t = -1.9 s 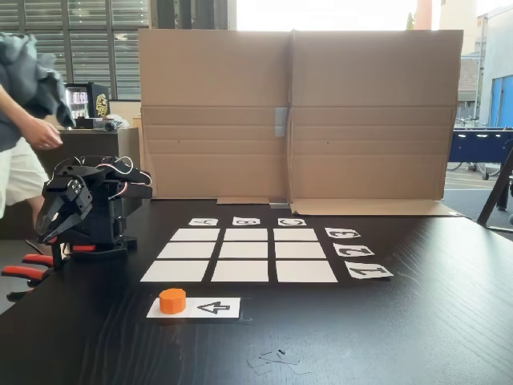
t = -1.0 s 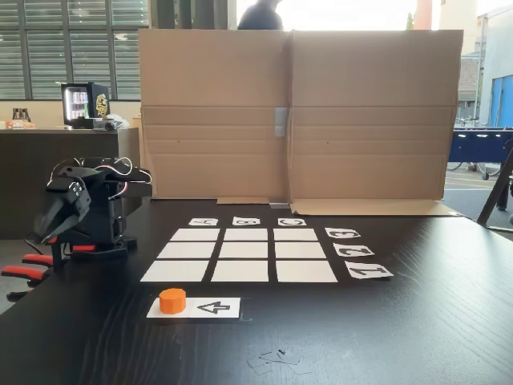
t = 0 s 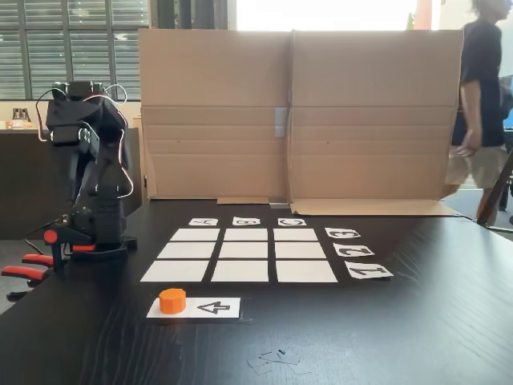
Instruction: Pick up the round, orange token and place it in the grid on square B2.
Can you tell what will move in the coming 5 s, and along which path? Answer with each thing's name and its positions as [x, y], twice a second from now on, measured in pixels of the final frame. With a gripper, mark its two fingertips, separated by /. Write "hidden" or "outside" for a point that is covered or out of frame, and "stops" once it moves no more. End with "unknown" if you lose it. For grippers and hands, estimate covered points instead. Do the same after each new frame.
round orange token: [172, 301] [172, 301] [172, 301] [172, 301] [172, 301] [172, 301] [172, 301] [172, 301] [172, 297] [170, 286] [218, 197]
black robot gripper: [75, 209]/[71, 204] [93, 214]/[100, 210] [109, 227]/[126, 218] [125, 244]/[146, 224] [140, 257]/[164, 233] [152, 272]/[182, 252] [165, 286]/[200, 270] [166, 292]/[196, 290] [165, 292]/[190, 298] [164, 283]/[180, 290] [208, 201]/[229, 195]

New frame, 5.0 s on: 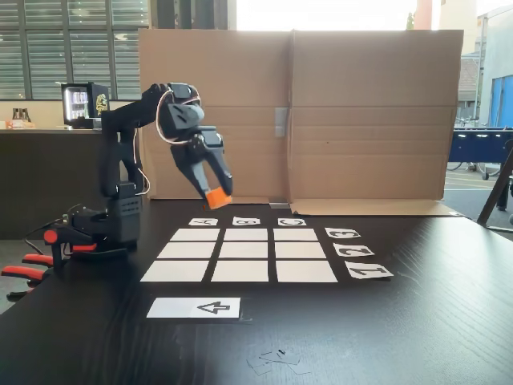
round orange token: [218, 197] [240, 165] [238, 201] [238, 230] [240, 243] [241, 245] stops
black robot gripper: [208, 201]/[229, 195] [232, 172]/[251, 161] [230, 205]/[249, 198] [229, 232]/[248, 229] [231, 246]/[250, 243] [231, 249]/[264, 238] [237, 233]/[269, 193] [200, 223]/[220, 177] [130, 227]/[141, 196] [61, 230]/[62, 215] [33, 232]/[30, 223]

